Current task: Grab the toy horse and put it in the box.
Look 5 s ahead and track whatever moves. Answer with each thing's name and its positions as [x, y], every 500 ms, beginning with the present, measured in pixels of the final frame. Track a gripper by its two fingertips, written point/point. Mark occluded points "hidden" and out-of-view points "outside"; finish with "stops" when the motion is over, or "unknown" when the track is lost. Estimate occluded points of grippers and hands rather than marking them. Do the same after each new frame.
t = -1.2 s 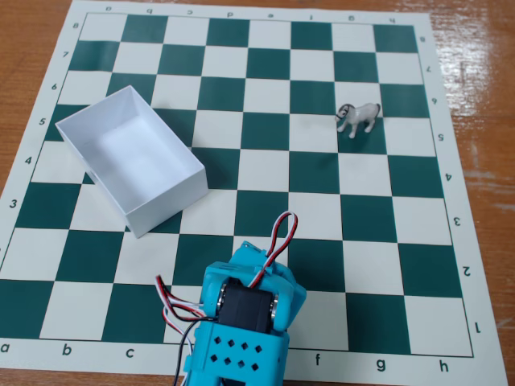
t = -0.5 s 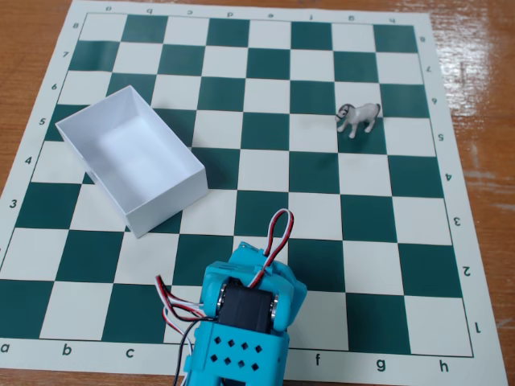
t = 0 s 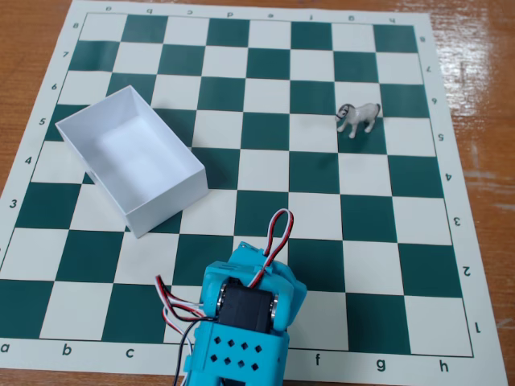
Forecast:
gripper: outside outside outside [269, 293]/[269, 293] [309, 231]/[309, 230] [317, 195]/[318, 194] [308, 181]/[315, 171] [329, 197]/[341, 183] [318, 205]/[330, 193] [321, 202]/[334, 190] [321, 206]/[334, 196]

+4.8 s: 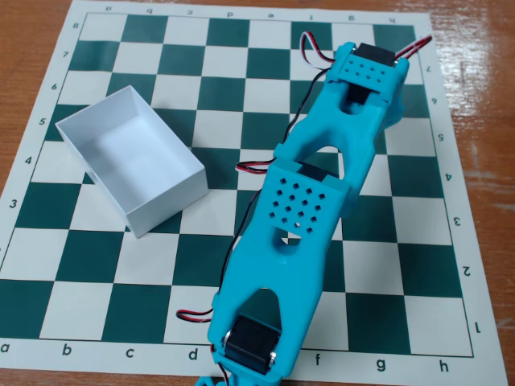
gripper: [322, 203]/[335, 192] [319, 213]/[331, 204] [317, 212]/[320, 210] [277, 188]/[280, 184] [208, 213]/[209, 208] [178, 231]/[178, 226] [185, 268]/[185, 259] [187, 261]/[187, 243] [223, 286]/[223, 286] [239, 365]/[239, 365] outside

